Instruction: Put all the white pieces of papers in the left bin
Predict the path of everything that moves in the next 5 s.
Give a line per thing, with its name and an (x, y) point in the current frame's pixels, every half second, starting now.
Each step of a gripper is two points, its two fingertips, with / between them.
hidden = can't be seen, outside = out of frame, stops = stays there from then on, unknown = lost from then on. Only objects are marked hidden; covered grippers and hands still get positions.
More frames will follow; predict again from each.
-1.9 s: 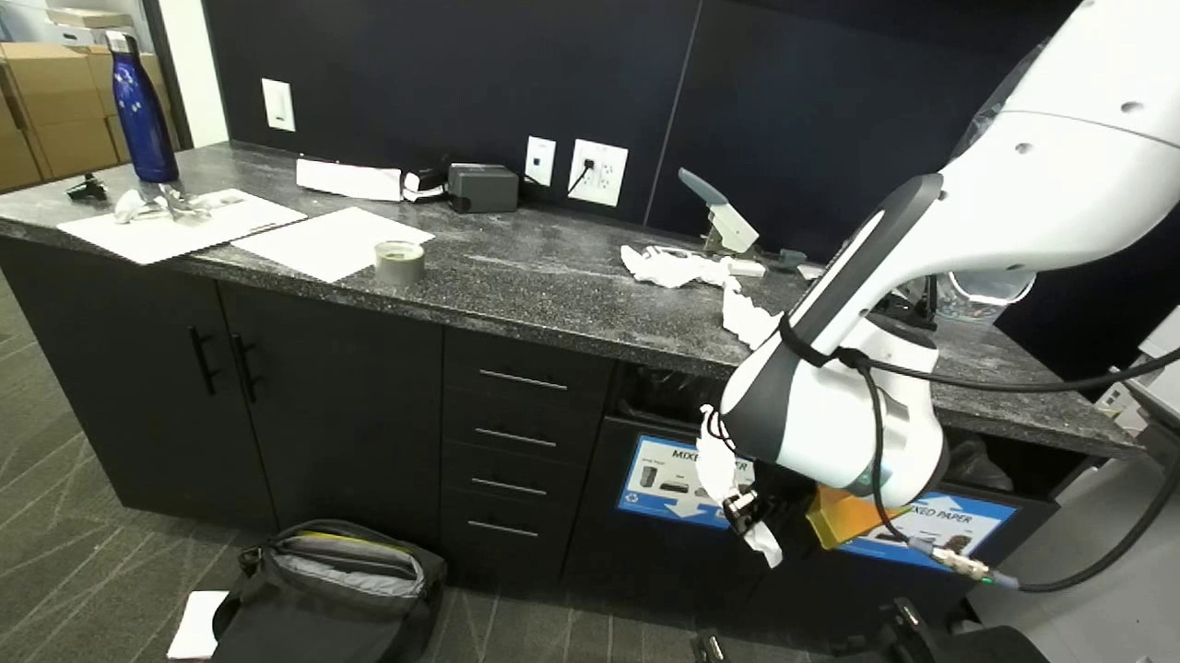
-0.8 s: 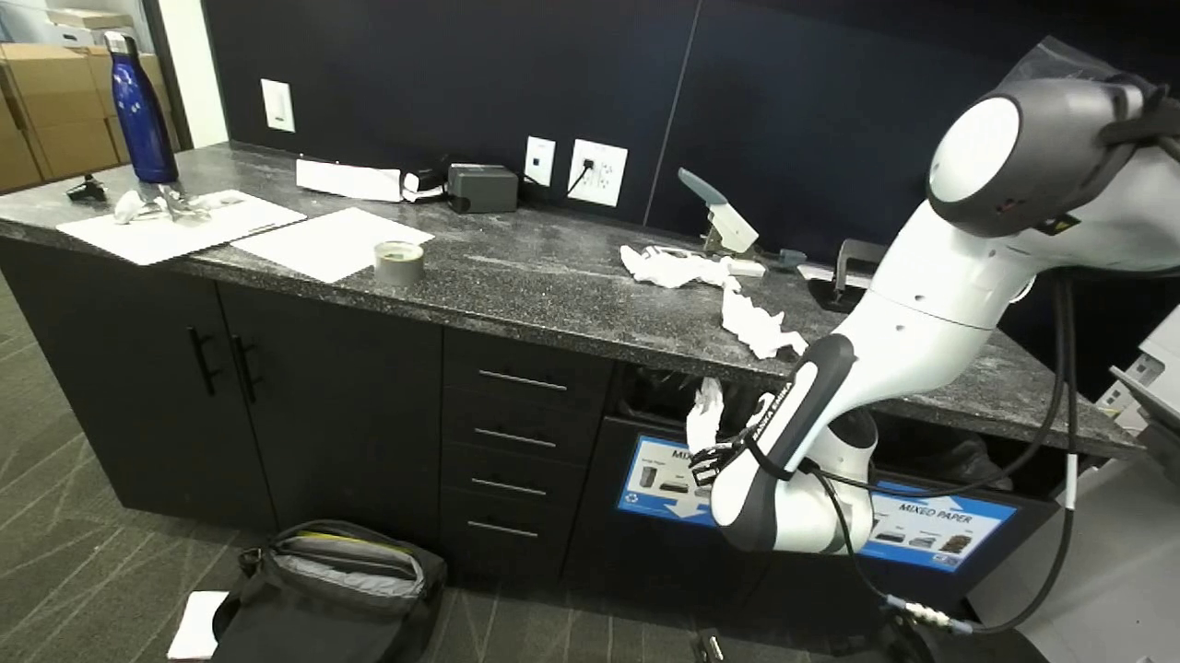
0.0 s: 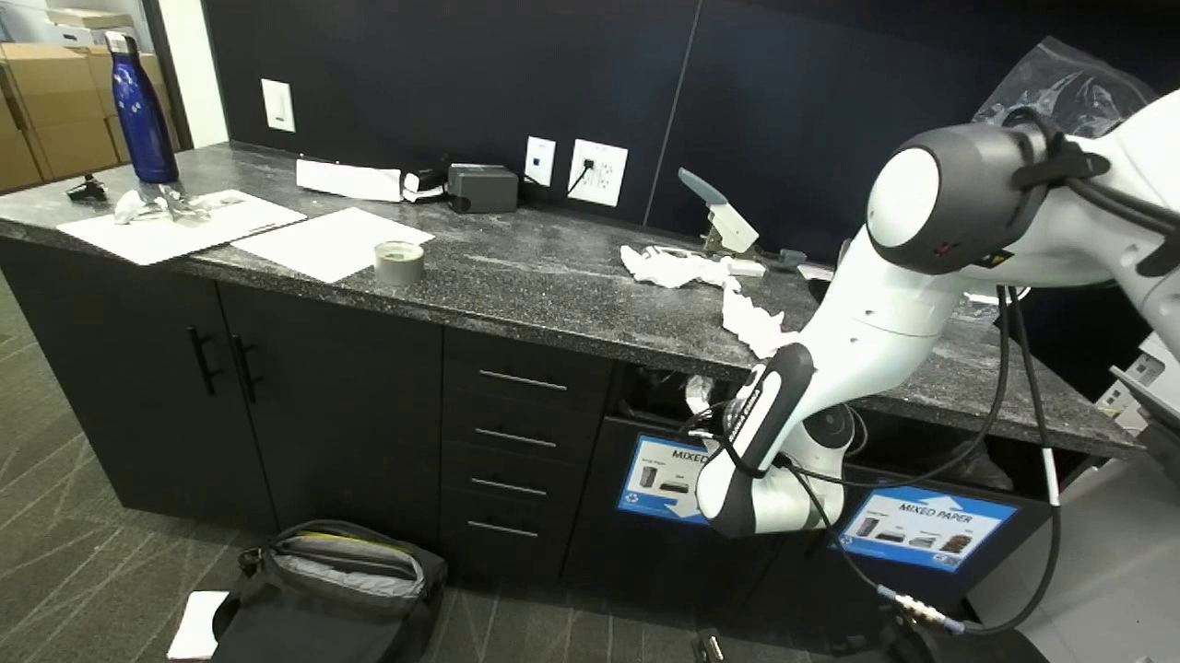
gripper: (695, 426)/(692, 427) (693, 413)/(690, 414) (692, 406)/(685, 408) (704, 397)/(674, 406) (714, 407)/(674, 420) (732, 419)/(690, 434) (770, 382)/(727, 396) (794, 302)/(751, 317) (791, 303)/(747, 314) (794, 321)/(751, 330) (787, 332)/(754, 337)

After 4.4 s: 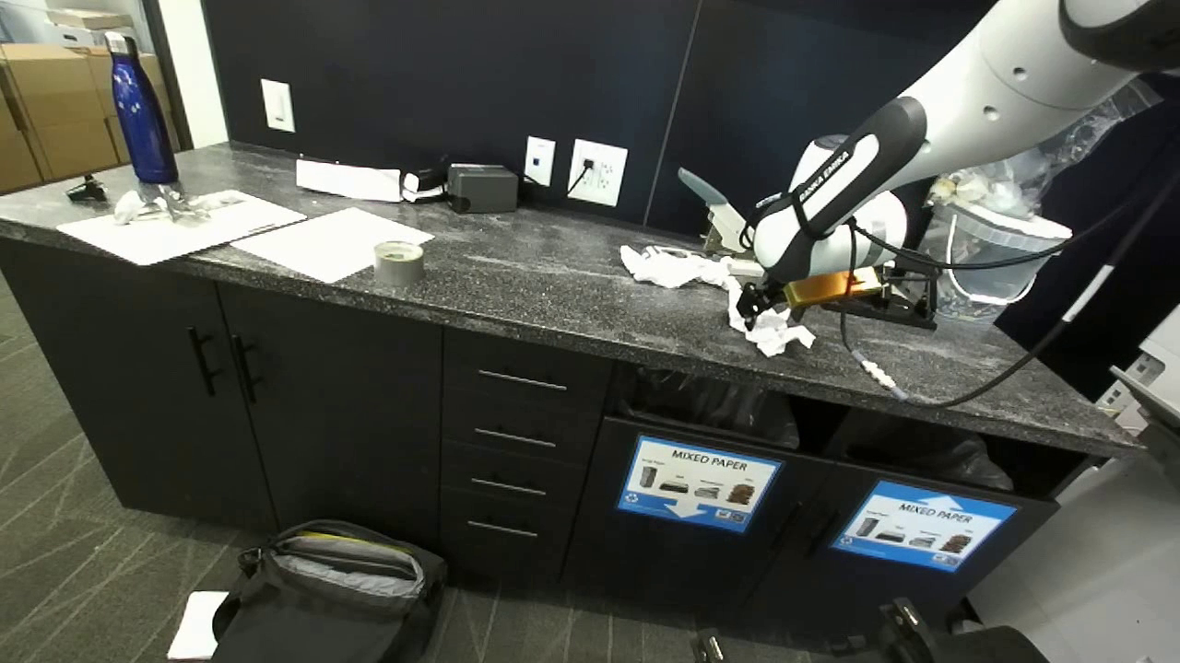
crumpled white paper: (763, 322) (768, 325) (773, 330) (778, 349) (779, 389) (768, 450) (743, 477) (723, 459) (714, 436) (712, 415) (709, 407)
gripper: (793, 317)/(750, 326) (790, 330)/(752, 336) (772, 334)/(759, 336) (772, 345)/(767, 346) (773, 399)/(768, 399) (761, 461)/(755, 460) (729, 476)/(723, 476) (714, 485)/(708, 485) (708, 440)/(703, 440) (707, 411)/(703, 410) (708, 406)/(703, 405)

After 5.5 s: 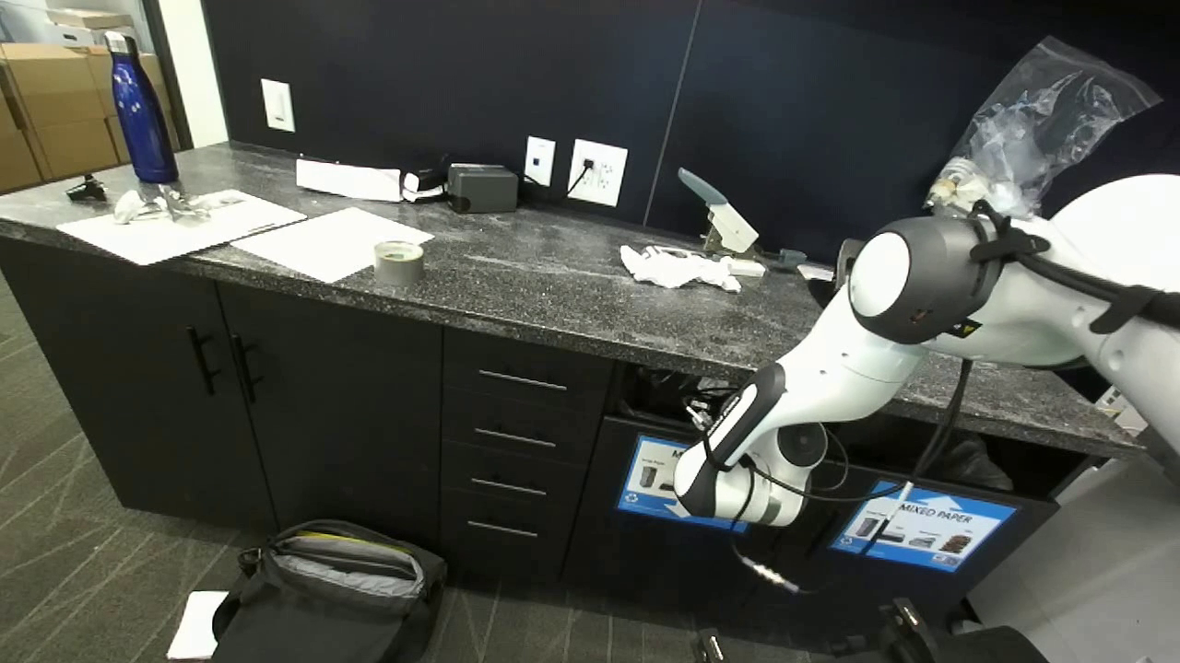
gripper: (706, 404)/(701, 403) (710, 405)/(689, 400) (719, 410)/(678, 401) (722, 424)/(678, 418) (713, 415)/(668, 416) (732, 310)/(687, 315) (751, 270)/(713, 282) (761, 270)/(735, 288) (755, 267)/(731, 284) (751, 273)/(727, 288) (743, 284)/(727, 293)

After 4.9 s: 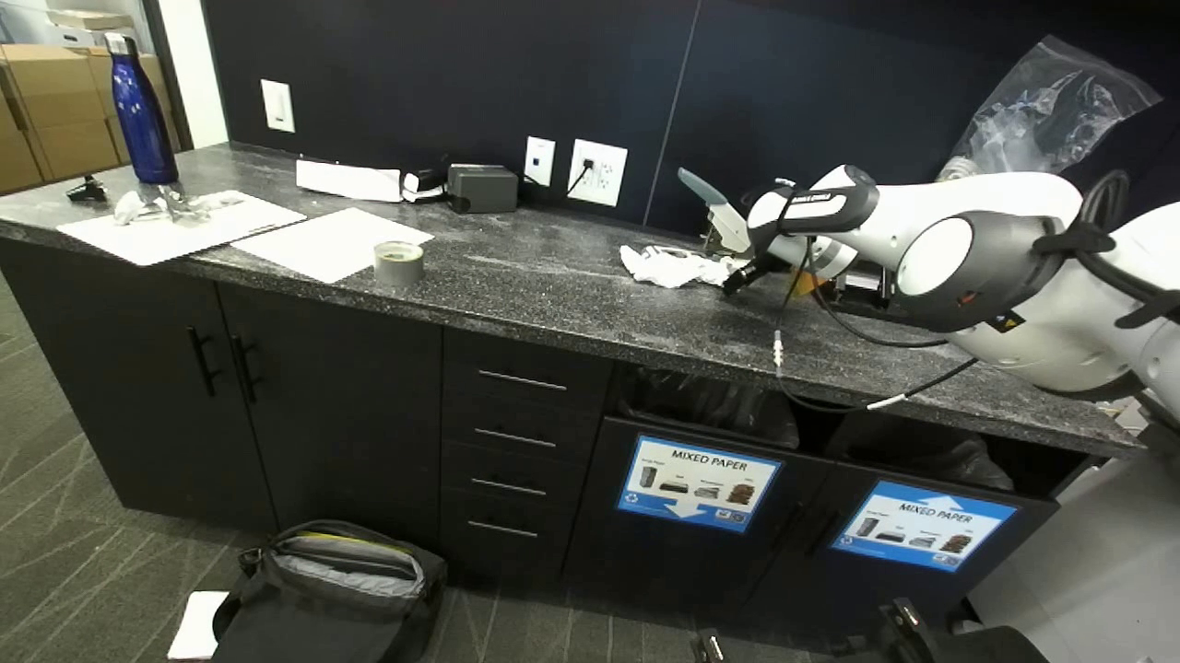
crumpled white paper: (708, 273) (708, 273) (708, 273) (712, 276) (725, 293) (737, 310) (745, 321) (745, 323) (748, 347) (747, 419) (735, 470)
gripper: (747, 283)/(727, 294) (732, 287)/(726, 290) (734, 290)/(731, 292) (741, 295)/(738, 297) (768, 313)/(765, 314) (780, 339)/(778, 339) (778, 348)/(776, 348) (774, 342)/(771, 343) (781, 369)/(778, 370) (801, 453)/(798, 454) (785, 531)/(782, 532)

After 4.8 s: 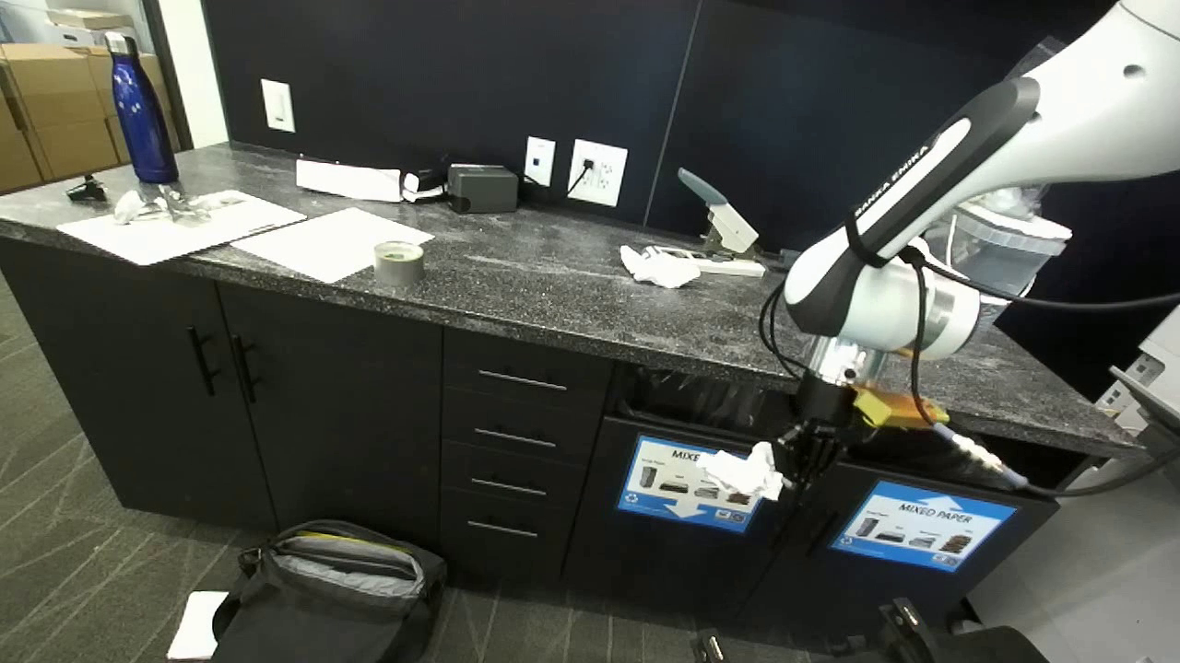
crumpled white paper: (741, 471) (725, 469) (708, 466) (716, 443) (716, 415) (710, 396) (705, 391) hidden hidden hidden hidden
gripper: (791, 499)/(788, 499) (767, 540)/(763, 541) (745, 502)/(740, 501) (748, 482)/(744, 481) (738, 449)/(734, 447) (729, 429)/(726, 428) (727, 424)/(723, 422) (735, 430)/(712, 418) (740, 433)/(699, 417) (731, 433)/(685, 425) (734, 384)/(693, 390)

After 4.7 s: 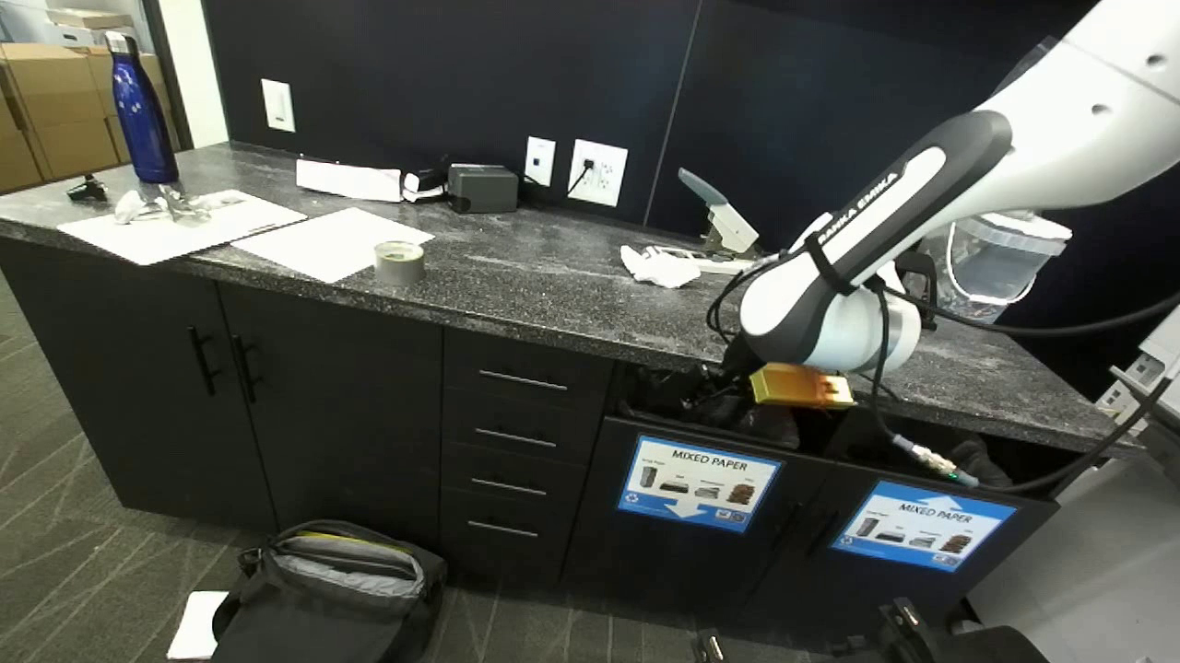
gripper: (730, 417)/(684, 416) (737, 352)/(702, 362) (735, 311)/(707, 326) (716, 303)/(690, 319) (711, 290)/(685, 304) (707, 283)/(680, 294) (697, 286)/(673, 293) (696, 279)/(671, 287) (690, 277)/(670, 283) (679, 281)/(673, 283) (681, 285)/(678, 286)

